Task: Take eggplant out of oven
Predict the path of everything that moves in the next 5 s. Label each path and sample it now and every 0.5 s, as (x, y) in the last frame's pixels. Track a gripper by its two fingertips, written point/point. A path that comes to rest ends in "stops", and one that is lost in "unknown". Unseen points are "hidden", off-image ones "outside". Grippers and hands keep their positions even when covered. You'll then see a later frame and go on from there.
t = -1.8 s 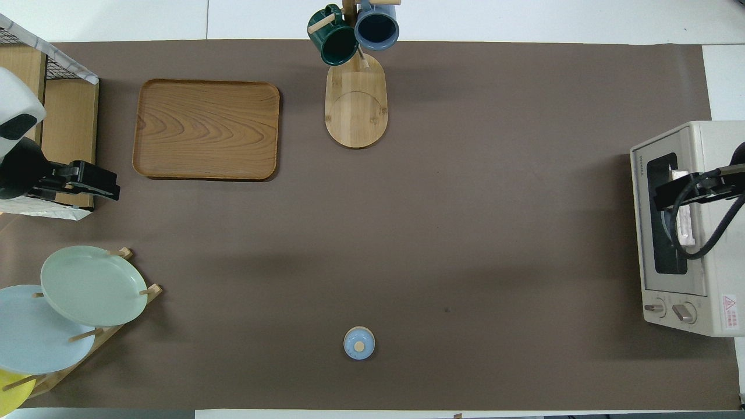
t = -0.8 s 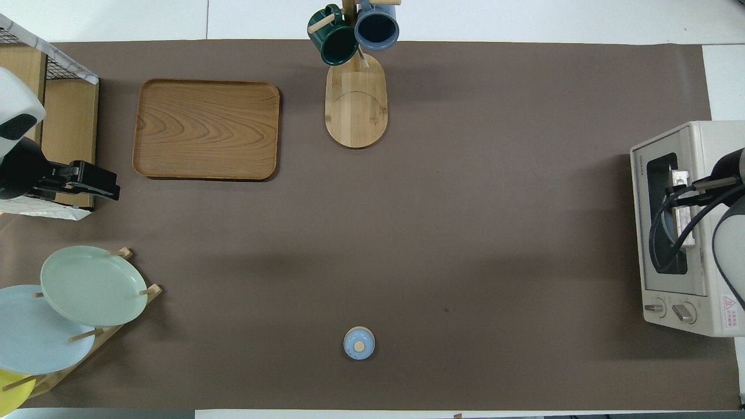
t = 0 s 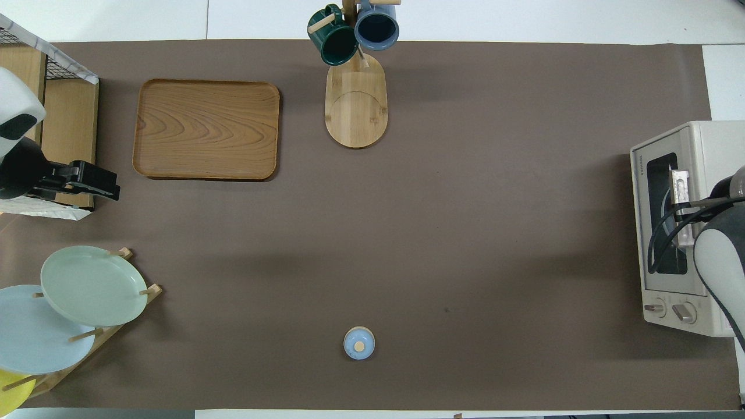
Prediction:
toaster oven door: (669, 212) (665, 212) (636, 213) (607, 217) (604, 218) stops
light blue plate: hidden hidden (682, 212) hidden hidden (682, 212) hidden hidden (653, 211) (651, 216) (594, 214)
robot's right gripper: (689, 218)/(689, 218) (680, 223)/(679, 223) (627, 224)/(627, 224) (565, 223)/(565, 223) (561, 223)/(561, 223) (549, 226)/(549, 226) (587, 222)/(560, 227) (622, 228)/(592, 235) (620, 233)/(593, 240) (610, 238)/(608, 239) (592, 230)/(591, 231)

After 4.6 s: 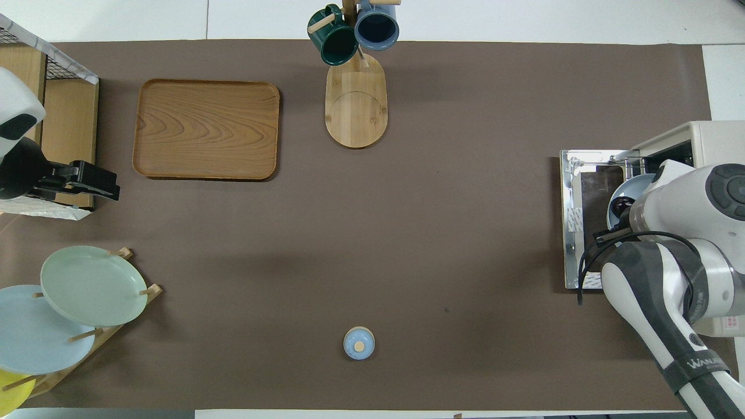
light blue plate: (651, 216) (587, 214) (510, 217) (411, 231) (361, 238) stops
purple eggplant: (650, 218) hidden hidden (381, 236) (377, 237) hidden hidden (356, 239) stops
robot's left gripper: (115, 193)/(56, 193) (115, 193)/(56, 193) (115, 193)/(56, 194) (113, 193)/(54, 194) (109, 193)/(49, 194) (109, 192)/(49, 195) (110, 190)/(50, 193) (189, 191)/(132, 196) (305, 225)/(255, 221) (379, 252)/(336, 243) (390, 256)/(351, 246)
robot's right gripper: (611, 237)/(610, 238) (582, 230)/(580, 230) (438, 239)/(437, 239) (336, 243)/(334, 243) (315, 241)/(313, 241) (321, 242)/(312, 241) (358, 217)/(354, 217) (507, 221)/(507, 221) (541, 228)/(540, 228) (553, 224)/(552, 224) (556, 223)/(556, 223)

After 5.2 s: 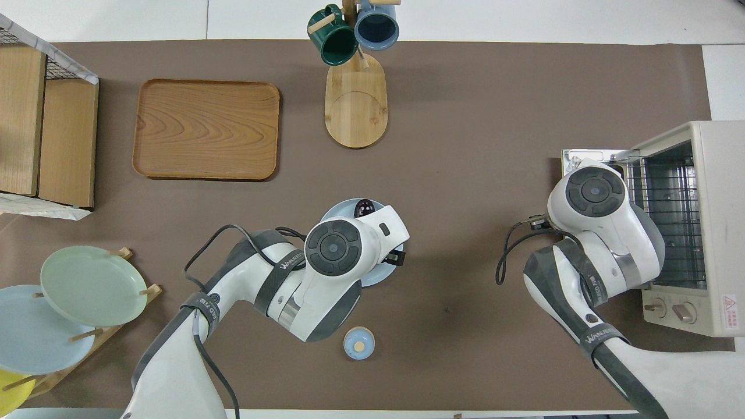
toaster oven door: (603, 219) (638, 214) (663, 212) (669, 212) stops
purple eggplant: (359, 239) (361, 239) (356, 234) (312, 205) (208, 154) (191, 127) stops
robot's left gripper: (389, 255)/(349, 245) (388, 255)/(350, 245) (369, 247)/(357, 244) (322, 206)/(309, 206) (218, 155)/(205, 157) (201, 130)/(189, 133) (207, 130)/(195, 132) (210, 122)/(174, 127) (142, 124)/(92, 132) (96, 190)/(35, 196) (109, 209)/(50, 215)
robot's right gripper: (558, 222)/(558, 223) (608, 210)/(608, 211) (674, 208)/(674, 208) (690, 224)/(689, 224) (683, 207)/(667, 211) (698, 204)/(640, 216) (691, 196)/(633, 208) (697, 195)/(638, 207) (704, 195)/(644, 205) (705, 194)/(645, 204) (713, 189)/(651, 199)

